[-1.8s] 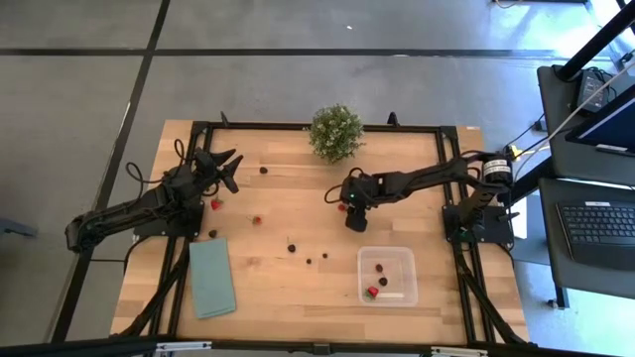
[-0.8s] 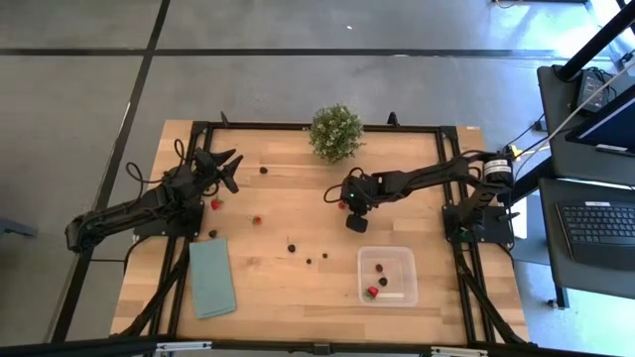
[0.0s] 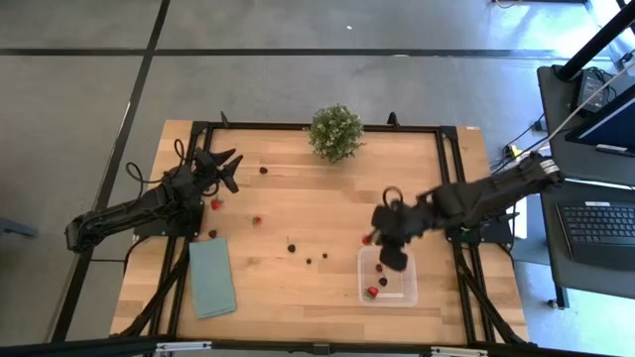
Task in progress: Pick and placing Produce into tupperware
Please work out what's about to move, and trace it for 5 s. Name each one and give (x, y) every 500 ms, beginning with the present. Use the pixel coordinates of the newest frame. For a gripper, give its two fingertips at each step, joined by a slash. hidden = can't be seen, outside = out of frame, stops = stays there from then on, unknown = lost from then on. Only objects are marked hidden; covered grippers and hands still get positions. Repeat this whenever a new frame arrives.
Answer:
small red strawberry: (368, 240) hidden hidden hidden hidden (374, 274) stops
robot's right gripper: (377, 245)/(377, 245) (381, 274)/(381, 274) (380, 280)/(381, 278) (386, 293)/(388, 285) (381, 263)/(383, 247) (342, 234)/(337, 216) (327, 243)/(315, 229) (330, 244)/(318, 233) (331, 241)/(322, 228) (324, 235)/(315, 222) (317, 248)/(306, 238)

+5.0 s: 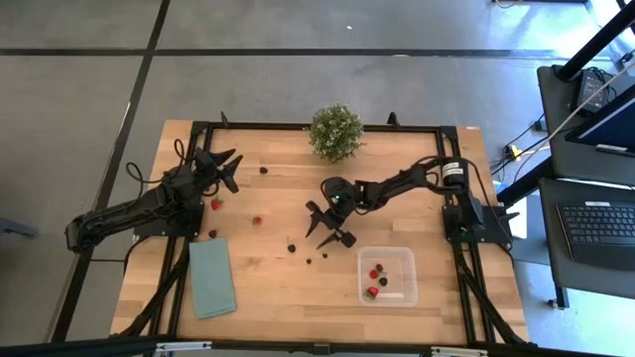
robot's right gripper: (317, 248)/(306, 238) (327, 252)/(315, 244) (332, 261)/(319, 254) (332, 262)/(320, 254) (327, 260)/(315, 251) (326, 264)/(316, 256) (328, 263)/(323, 259) (326, 260)/(323, 257) (319, 247)/(318, 244) (327, 213)/(326, 210) (368, 257)/(368, 254)

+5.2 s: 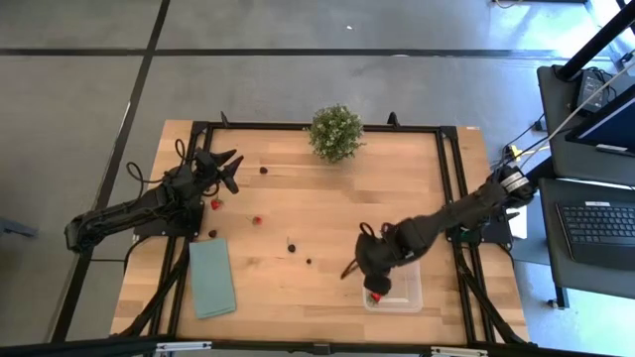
robot's left gripper: (237, 151)/(243, 156) (237, 151)/(243, 157) (237, 151)/(243, 157) (237, 151)/(243, 157) (237, 151)/(243, 156) (237, 151)/(243, 156) (237, 151)/(243, 156) (238, 150)/(243, 156) (236, 145)/(243, 155) (236, 143)/(245, 156) (247, 145)/(257, 159)
robot's right gripper: (374, 267)/(375, 264) (380, 278)/(381, 274) (379, 283)/(383, 273) (371, 239)/(376, 223) (374, 189)/(382, 171) (372, 185)/(374, 169) (381, 181)/(382, 168) (384, 174)/(386, 162) stops

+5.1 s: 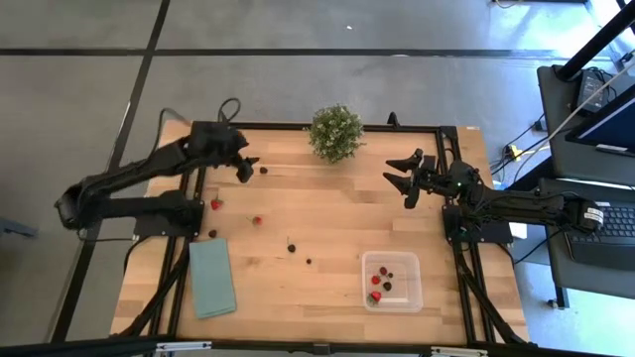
blackberry: (263, 171) hidden hidden hidden hidden hidden hidden hidden hidden hidden (382, 270)
robot's left gripper: (249, 145)/(258, 158) (255, 150)/(265, 162) (257, 162)/(265, 175) (261, 167)/(269, 179) (264, 170)/(269, 179) (264, 171)/(267, 175) (266, 174)/(268, 178) (302, 192)/(303, 195) (350, 220)/(349, 226) (384, 251)/(383, 257) (383, 263)/(382, 269)
robot's right gripper: (384, 174)/(386, 162) (384, 174)/(386, 162) (384, 173)/(386, 162) (384, 173)/(386, 162) (384, 174)/(386, 162) (384, 174)/(386, 162) (384, 174)/(386, 162) (384, 174)/(385, 163) (384, 182)/(383, 171) (384, 185)/(383, 174) (384, 187)/(382, 176)

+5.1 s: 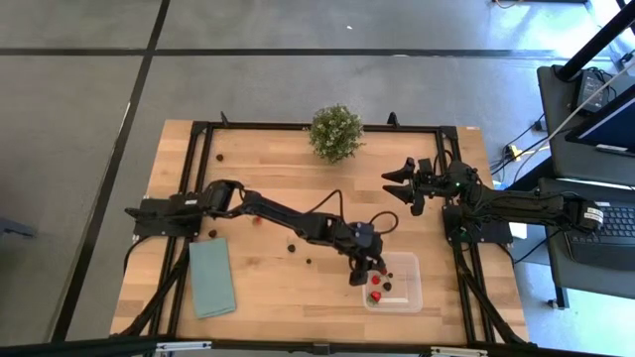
blueberry: (390, 275) (396, 284) (400, 289) stops
blackberry: (382, 270) (372, 271) stops
robot's left gripper: (383, 262)/(382, 269) (384, 255)/(383, 264) (326, 218)/(324, 228) (296, 232)/(293, 242) (303, 243)/(301, 253) (306, 239)/(305, 249) (312, 244)/(312, 254) (314, 252)/(315, 262) (314, 257)/(316, 267) stops

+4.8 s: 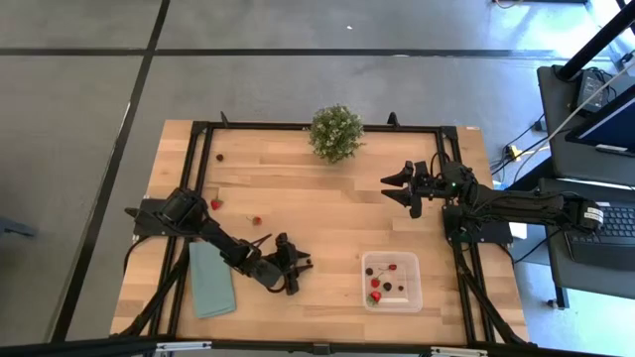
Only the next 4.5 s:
blueberry: (309, 261) (309, 261) (309, 261) (315, 262) (340, 262) (367, 250) (372, 259) (377, 268) (379, 272) (387, 271)
robot's left gripper: (311, 256)/(313, 265) (311, 257)/(313, 266) (310, 259)/(310, 262) (318, 260)/(319, 262) (344, 260)/(343, 263) (371, 248)/(370, 251) (381, 258)/(380, 260) (385, 270)/(385, 273) stops

